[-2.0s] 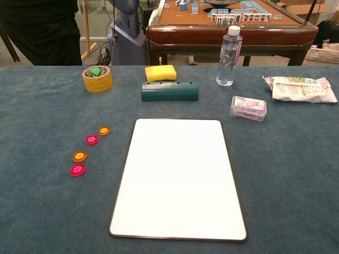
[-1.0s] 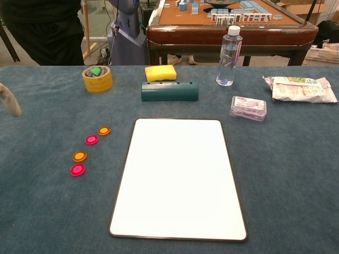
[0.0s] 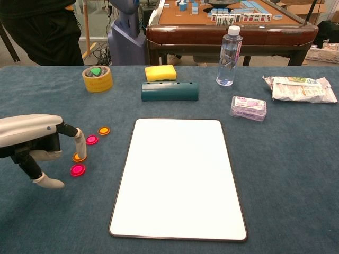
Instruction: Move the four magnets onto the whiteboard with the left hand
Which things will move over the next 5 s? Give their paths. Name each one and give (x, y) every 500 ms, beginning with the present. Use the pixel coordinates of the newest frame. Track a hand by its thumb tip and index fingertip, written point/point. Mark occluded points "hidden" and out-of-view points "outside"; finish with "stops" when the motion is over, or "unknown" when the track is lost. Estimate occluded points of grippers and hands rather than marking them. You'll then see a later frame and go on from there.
pink round magnet: (78, 170) (78, 170) (78, 170) (78, 170) (77, 171) (83, 169) (110, 166) (138, 171) (148, 184) (145, 199) (145, 202)
left robot hand: (64, 186)/(83, 158) (70, 186)/(86, 162) (74, 182)/(87, 162) (73, 179)/(84, 163) (74, 179)/(82, 165) (80, 177)/(87, 163) (106, 175)/(115, 160) (134, 180)/(144, 165) (143, 194)/(154, 177) (130, 187)/(149, 165) (100, 163)/(114, 144)

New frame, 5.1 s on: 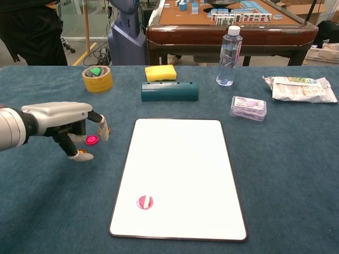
pink round magnet: (92, 140) (92, 140) (92, 140) (92, 140) (92, 141) (97, 139) (118, 135) (140, 140) (149, 156) (153, 169) (153, 169)
left robot hand: (93, 157)/(105, 140) (95, 146)/(100, 133) (92, 144)/(96, 132) (91, 146)/(94, 135) (91, 146)/(93, 135) (97, 145)/(99, 134) (116, 142)/(119, 129) (138, 147)/(143, 133) (144, 157)/(151, 140) (131, 160)/(140, 141) (99, 159)/(107, 142)

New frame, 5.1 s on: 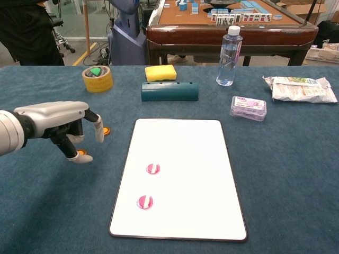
orange round magnet: (79, 155) (79, 155) (79, 155) (79, 155) (80, 155) (86, 151) (112, 128) (142, 116) (169, 114) (181, 126) (183, 134)
left robot hand: (92, 159)/(100, 142) (87, 165)/(94, 149) (82, 163)/(88, 148) (80, 162)/(85, 148) (79, 162)/(84, 149) (86, 157)/(90, 145) (113, 135)/(116, 123) (143, 122)/(145, 111) (170, 120)/(172, 109) (173, 122)/(178, 103) (146, 127)/(152, 107)

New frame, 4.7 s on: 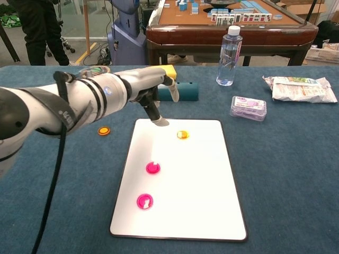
orange round magnet: (104, 131) (104, 131) (104, 131) (104, 131) (104, 131) (104, 131) (103, 133) (105, 130) (126, 124) (155, 122) (176, 127)
left robot hand: (169, 124)/(176, 101) (130, 130)/(135, 112) (112, 136)/(116, 120) (107, 138)/(111, 123) (105, 137)/(107, 126) (105, 137)/(107, 126) (105, 138)/(105, 128) (107, 136)/(108, 126) (129, 130)/(130, 119) (157, 129)/(159, 116) (178, 134)/(180, 121)

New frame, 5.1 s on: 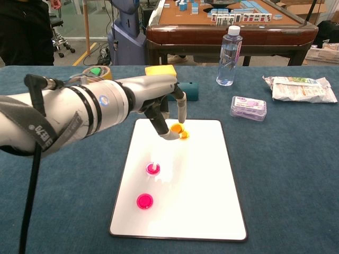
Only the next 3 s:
orange round magnet: (177, 129) (174, 131) (179, 155) stops
left robot hand: (179, 137)/(181, 123) (176, 138)/(179, 124) (176, 138)/(181, 122) (134, 128)/(143, 110) (73, 115)/(86, 94) outside outside

